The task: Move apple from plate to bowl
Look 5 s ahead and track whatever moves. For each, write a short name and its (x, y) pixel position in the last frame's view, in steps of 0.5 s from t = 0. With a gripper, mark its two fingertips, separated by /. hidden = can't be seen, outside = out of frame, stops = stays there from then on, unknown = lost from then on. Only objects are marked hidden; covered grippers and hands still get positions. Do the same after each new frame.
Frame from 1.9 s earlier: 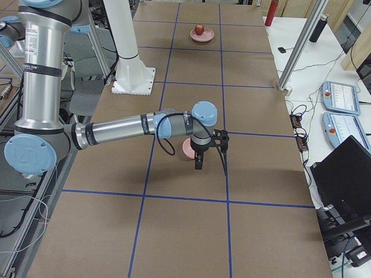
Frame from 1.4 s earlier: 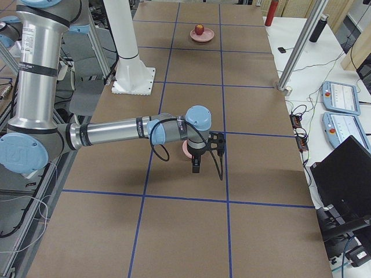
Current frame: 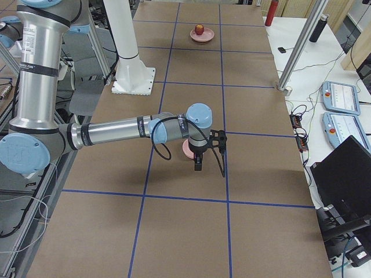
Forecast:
robot's right gripper: (198, 149)/(198, 168) (201, 147)/(201, 165) (208, 143)/(206, 161) (204, 138)/(202, 154) (198, 137)/(198, 152) (194, 145)/(194, 159) (193, 149)/(193, 164) (195, 149)/(194, 163) (195, 149)/(195, 163) (195, 155)/(195, 157) (199, 145)/(199, 145)

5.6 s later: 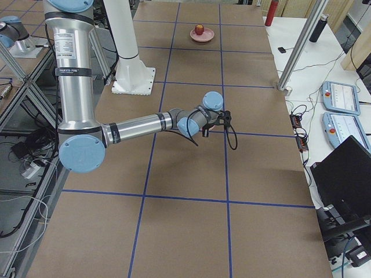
small pink bowl: hidden hidden (211, 78) (212, 76) (218, 76) (219, 78) stops
robot's left gripper: outside outside outside outside outside outside outside (205, 7)/(204, 12) (204, 17)/(203, 23) (202, 20)/(201, 26) (203, 21)/(202, 26)
robot's right gripper: (204, 131)/(204, 131) (206, 102)/(206, 103) (209, 83)/(209, 83) (210, 83)/(209, 83) (215, 82)/(215, 82) (217, 82)/(216, 84) (222, 79)/(217, 89) (214, 94)/(209, 107) (202, 117)/(198, 132) (200, 121)/(197, 135) (201, 122)/(198, 136)

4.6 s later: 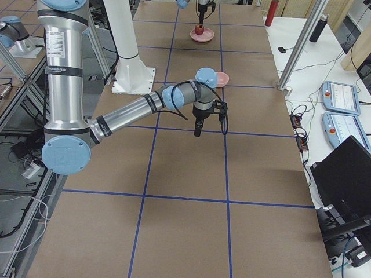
red apple: (199, 30) (199, 30) (199, 30) (199, 30) (199, 30) (199, 29) (199, 27) (198, 25) (203, 34) (208, 47) (214, 62)
robot's left gripper: (202, 21)/(201, 26) (203, 21)/(203, 26) (203, 21)/(203, 27) (203, 23)/(203, 28) (202, 23)/(202, 29) (201, 24)/(201, 29) (200, 25)/(199, 29) (200, 21)/(199, 26) (203, 27)/(204, 32) (209, 42)/(210, 48) (215, 57)/(216, 64)

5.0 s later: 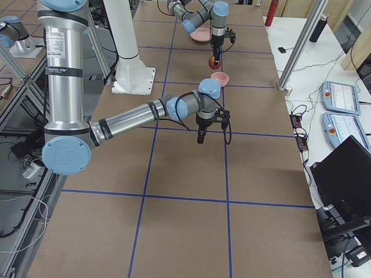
red apple: (214, 63) (219, 71) (220, 73) (220, 74) (221, 76) (221, 77) stops
robot's left gripper: (215, 58)/(216, 64) (220, 66)/(221, 73) (221, 69)/(222, 76) (221, 70)/(223, 77) (221, 70)/(222, 77) (221, 68)/(223, 76) (218, 54)/(219, 61) (219, 26)/(216, 32) (212, 3)/(209, 10) outside/(206, 6) (207, 0)/(206, 6)
robot's right gripper: (203, 127)/(200, 142) (203, 128)/(200, 142) (203, 127)/(200, 142) (203, 127)/(200, 142) (203, 127)/(200, 142) (203, 128)/(200, 142) (204, 128)/(201, 143) (207, 133)/(204, 149) (204, 144)/(203, 162) (200, 150)/(198, 168) (198, 150)/(196, 168)

